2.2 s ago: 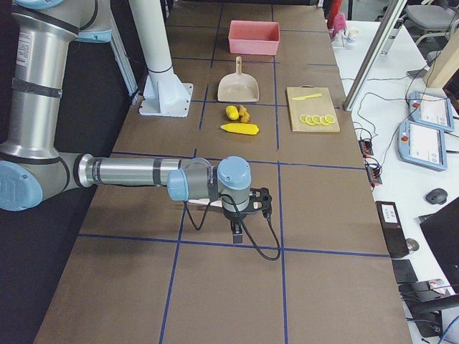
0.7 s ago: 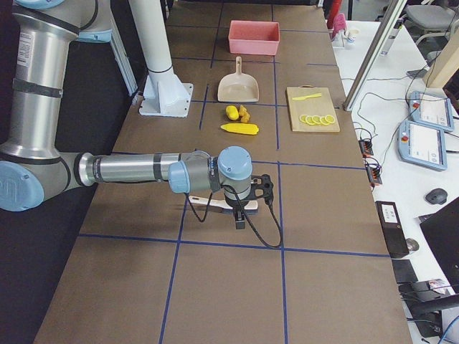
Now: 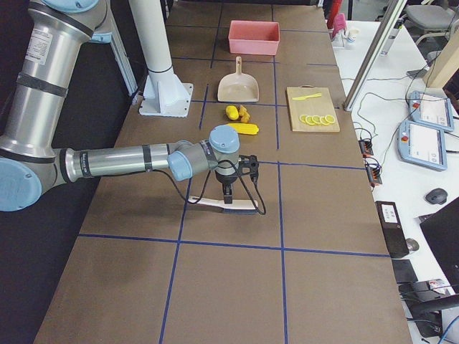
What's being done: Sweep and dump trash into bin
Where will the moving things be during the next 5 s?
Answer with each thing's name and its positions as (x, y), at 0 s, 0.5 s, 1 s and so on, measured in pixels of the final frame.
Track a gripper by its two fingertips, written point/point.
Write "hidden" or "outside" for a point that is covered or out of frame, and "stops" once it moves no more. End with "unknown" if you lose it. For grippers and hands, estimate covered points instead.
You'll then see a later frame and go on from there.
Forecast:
beige hand brush with dark bristles: (227, 205) (227, 205) (227, 205) (227, 205) (227, 203) (227, 201) (228, 198) (230, 195) stops
robot's left gripper: outside/(256, 0) outside/(256, 0) outside/(257, 0) outside/(258, 0) outside/(258, 0) outside/(258, 0) outside/(258, 0) outside/(264, 3) (274, 13)/(262, 17) (265, 36)/(251, 37) (252, 55)/(238, 56)
robot's right gripper: (228, 180)/(229, 201) (220, 182)/(219, 201) (214, 190)/(213, 208) (211, 195)/(211, 211) (210, 199)/(210, 210) (210, 201)/(210, 206) (212, 194)/(212, 199) stops

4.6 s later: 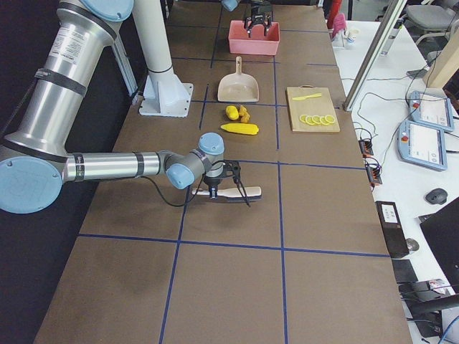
beige hand brush with dark bristles: (230, 193) (230, 193) (230, 193) (230, 193) (230, 193) (231, 192) (231, 191) (232, 190) (230, 181) (231, 167) (233, 151)
robot's left gripper: (263, 39)/(249, 41) (250, 57)/(236, 58) (244, 65)/(230, 65) (242, 71)/(228, 71) (240, 76)/(227, 75) (237, 77)/(232, 77) (239, 77)/(235, 77) stops
robot's right gripper: (213, 192)/(214, 198) (213, 193)/(214, 198) (213, 193)/(214, 198) (213, 193)/(213, 198) (213, 193)/(213, 198) (213, 193)/(213, 198) (213, 192)/(213, 198) (215, 189)/(216, 194) (215, 182)/(215, 187) (214, 165)/(214, 170) (218, 149)/(218, 153)

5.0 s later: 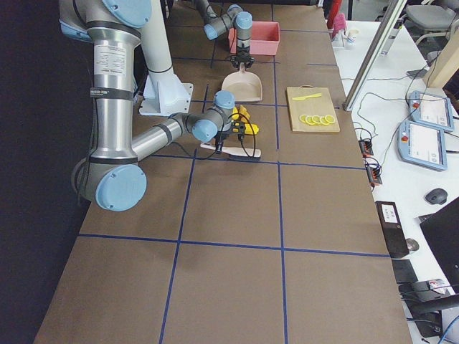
beige hand brush with dark bristles: (233, 151) (232, 138) (231, 125) (230, 117) (229, 110) (228, 103) (228, 99) (229, 96) (228, 95) stops
yellow corn cob: (240, 128) (240, 124) (240, 120) (240, 114) (240, 108) (240, 103) (240, 100) (240, 97) (241, 94) stops
yellow lemon-shaped toy: (232, 113) (231, 111) (230, 109) (229, 105) (228, 100) (227, 93) (228, 90) (228, 88) stops
tan ginger root: (244, 114) (244, 112) (243, 110) (243, 106) (243, 101) (244, 96) (244, 93) (245, 90) (245, 87) stops
robot's right gripper: (218, 149)/(218, 153) (216, 136)/(216, 140) (216, 122)/(215, 126) (217, 115)/(217, 118) (215, 107)/(215, 110) (215, 100)/(214, 104) (216, 95)/(216, 99) (215, 93)/(215, 96) (214, 95)/(214, 99) (215, 91)/(214, 95) (215, 90)/(214, 93)

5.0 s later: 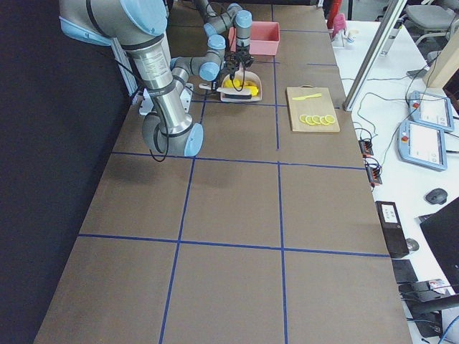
beige hand brush with dark bristles: (228, 92) (230, 94) (232, 100) (234, 110) (234, 116) stops
beige dustpan: (242, 85) (241, 85) (243, 84) (246, 82) (252, 75) (262, 60) (262, 43) (261, 25) (261, 18) (262, 14) (260, 12)
yellow corn cob: (242, 90) (242, 91) (244, 91) (247, 89) (253, 82) (263, 65) (262, 47) (261, 29) (261, 22) (262, 19) hidden
yellow lemon-shaped toy: (229, 85) (229, 86) (232, 85) (236, 84) (242, 77) (250, 61) (250, 43) (250, 25) (251, 18) (253, 14) hidden
tan ginger root: (246, 85) (247, 85) (249, 84) (251, 83) (255, 76) (264, 60) hidden hidden hidden hidden hidden
robot's left gripper: (242, 74)/(237, 74) (242, 74)/(237, 74) (242, 75)/(237, 74) (243, 75)/(238, 74) (247, 71)/(242, 71) (254, 56)/(249, 56) (257, 39)/(253, 39) (257, 23)/(252, 23) (257, 16)/(253, 16) (259, 12)/(255, 12) (262, 8)/(258, 8)
robot's right gripper: (215, 90)/(214, 93) (215, 90)/(215, 94) (219, 98)/(218, 101) (222, 108)/(222, 111) (219, 115)/(219, 119) (218, 116)/(217, 119) stops

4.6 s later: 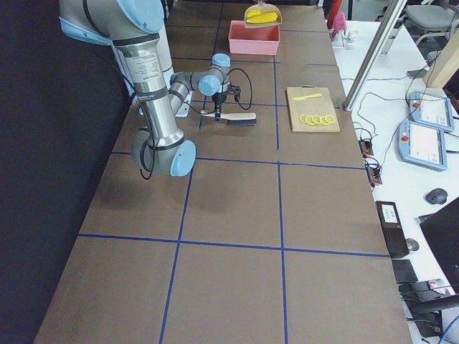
beige dustpan: (263, 14) (259, 11) (256, 9) (253, 7) (255, 6) (256, 6) (258, 6) (255, 20) (251, 37) (247, 53) (243, 66)
robot's left gripper: (260, 11)/(256, 11) (262, 7)/(258, 7) outside outside outside outside outside (260, 5)/(255, 5) (253, 28)/(248, 28) (245, 49)/(241, 48) (242, 62)/(237, 62)

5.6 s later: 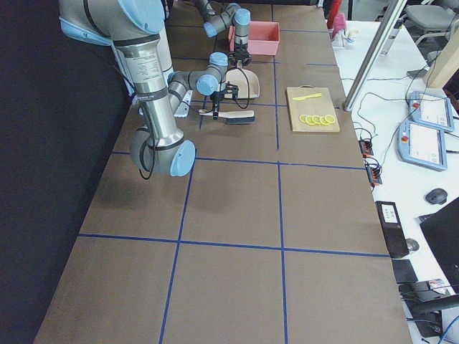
beige hand brush with dark bristles: (229, 115) (229, 115) (229, 115) (229, 115) (230, 116) (231, 116) (231, 116) (232, 116) (232, 116) (238, 116) (244, 116)
robot's left gripper: (239, 73)/(235, 73) (238, 76)/(233, 76) (239, 78)/(233, 77) (245, 74)/(231, 73) (247, 61)/(232, 62) (258, 45)/(244, 50) (261, 26)/(252, 33) (256, 8)/(251, 16) (249, 0)/(246, 8) outside outside
robot's right gripper: (216, 116)/(215, 119) (215, 116)/(215, 119) (216, 116)/(215, 119) (216, 116)/(215, 119) (216, 116)/(216, 119) (216, 117)/(216, 120) (217, 117)/(217, 120) (217, 117)/(217, 120) (218, 117)/(218, 120) (220, 115)/(219, 119) (226, 114)/(226, 118)

